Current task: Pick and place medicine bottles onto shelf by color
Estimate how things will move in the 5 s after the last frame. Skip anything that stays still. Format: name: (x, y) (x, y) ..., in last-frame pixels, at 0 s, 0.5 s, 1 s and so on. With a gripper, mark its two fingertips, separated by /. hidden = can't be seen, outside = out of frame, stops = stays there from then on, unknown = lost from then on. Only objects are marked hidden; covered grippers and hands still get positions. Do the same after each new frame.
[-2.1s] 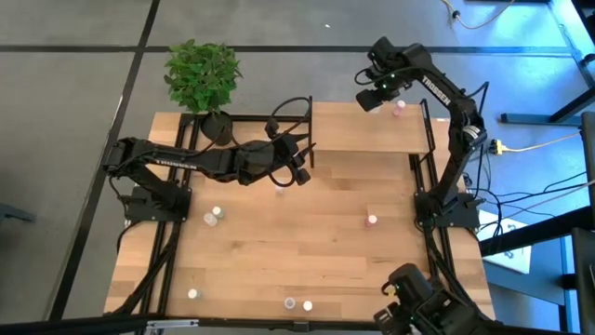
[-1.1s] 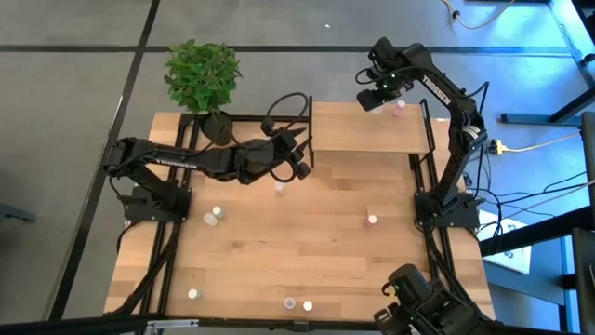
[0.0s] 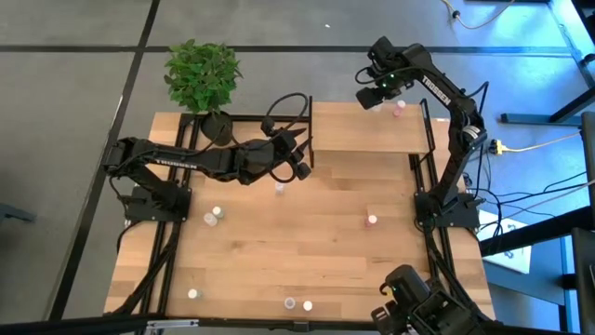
robot's left gripper: (307, 129)/(312, 137) (307, 129)/(312, 137) (307, 128)/(312, 136) (303, 125)/(309, 132) (303, 125)/(310, 132) (304, 125)/(310, 132) (304, 125)/(310, 132) (304, 125)/(310, 132) (304, 125)/(310, 132) (306, 129)/(312, 136) (304, 141)/(309, 149)
robot's right gripper: (373, 103)/(381, 100) (373, 105)/(380, 101) (370, 108)/(377, 104) (371, 108)/(378, 104) (371, 108)/(378, 104) (370, 111)/(377, 108) (366, 105)/(374, 102) (365, 106)/(376, 101) (368, 101)/(379, 97) (369, 91)/(380, 86) (365, 124)/(368, 109)

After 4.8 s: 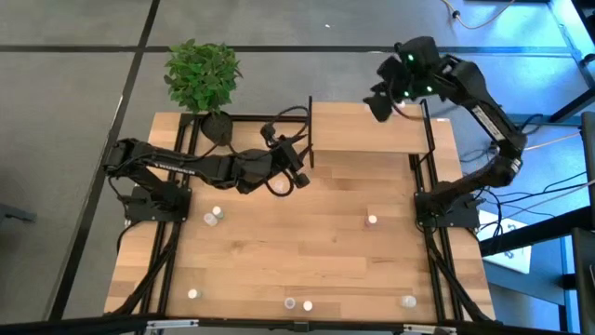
robot's left gripper: (307, 137)/(312, 145) (294, 144)/(300, 152) (287, 155)/(293, 164) (266, 182)/(269, 190) (241, 217)/(244, 223) (220, 233)/(226, 238) (214, 219)/(221, 221) (212, 215)/(220, 218) (215, 208)/(222, 211) (217, 203)/(224, 206) (217, 203)/(224, 206)
robot's right gripper: (362, 102)/(370, 92) (372, 156)/(372, 141) (379, 180)/(378, 164) (374, 179)/(374, 163) (374, 179)/(373, 163) (371, 178)/(370, 162) (368, 177)/(368, 161) stops

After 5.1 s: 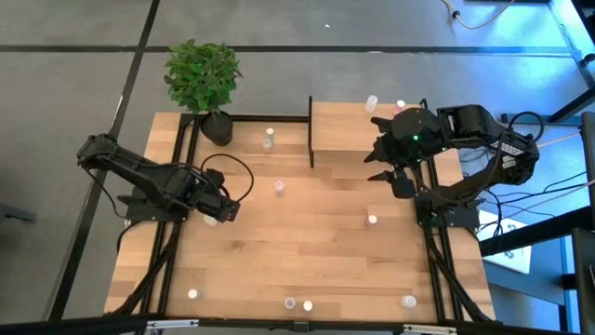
robot's left gripper: (217, 203)/(224, 206) (217, 205)/(227, 209) (215, 204)/(228, 209) (214, 204)/(226, 210) (213, 205)/(224, 213) (211, 207)/(222, 214) (214, 209)/(225, 216) (214, 209)/(224, 217) (215, 210)/(221, 215) (218, 214)/(222, 217) (249, 200)/(253, 204)

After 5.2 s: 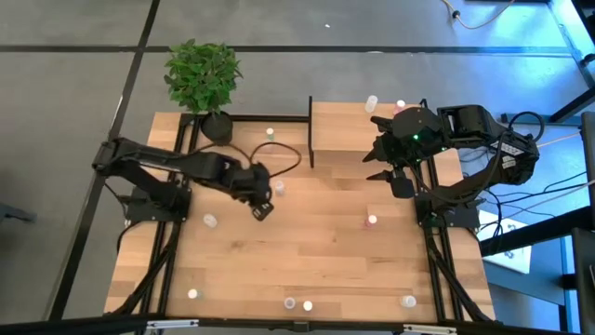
robot's left gripper: (264, 196)/(267, 200) (287, 193)/(289, 198) (287, 201)/(288, 206) (291, 206)/(292, 211) (291, 206)/(292, 211) (291, 204)/(293, 213) (289, 201)/(291, 214) (284, 189)/(288, 202) (274, 193)/(280, 205) (282, 209)/(287, 220) (278, 209)/(283, 221)

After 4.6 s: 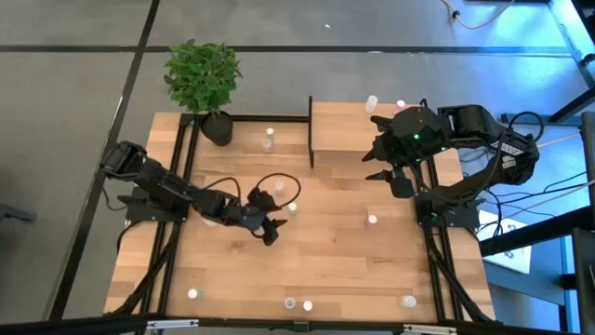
robot's left gripper: (282, 210)/(287, 221) (278, 209)/(283, 221) (278, 209)/(283, 221) (278, 209)/(283, 221) (278, 209)/(283, 221) (269, 205)/(274, 217) (258, 201)/(262, 214) stops
robot's right gripper: (365, 179)/(362, 162) (365, 179)/(362, 162) (361, 177)/(358, 160) (351, 173)/(349, 155) (329, 197)/(323, 182) (318, 210)/(311, 197) (302, 214)/(296, 201) (296, 217)/(291, 204) stops

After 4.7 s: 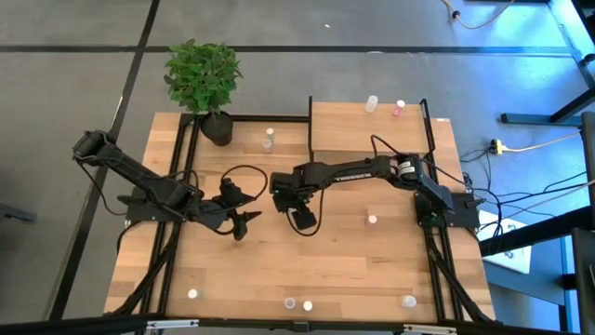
robot's left gripper: (257, 200)/(262, 212) (257, 200)/(262, 212) (257, 200)/(262, 212) (259, 197)/(264, 209) (270, 156)/(276, 170) (276, 128)/(285, 141) (285, 135)/(292, 148) stops
robot's right gripper: (294, 216)/(290, 205) (293, 213)/(291, 208) (294, 208)/(293, 202) (306, 179)/(306, 172) (335, 128)/(338, 122) (347, 108)/(352, 103) (346, 105)/(351, 100) (343, 109)/(347, 104) (342, 103)/(346, 98) (342, 108)/(345, 103) (346, 106)/(350, 101)

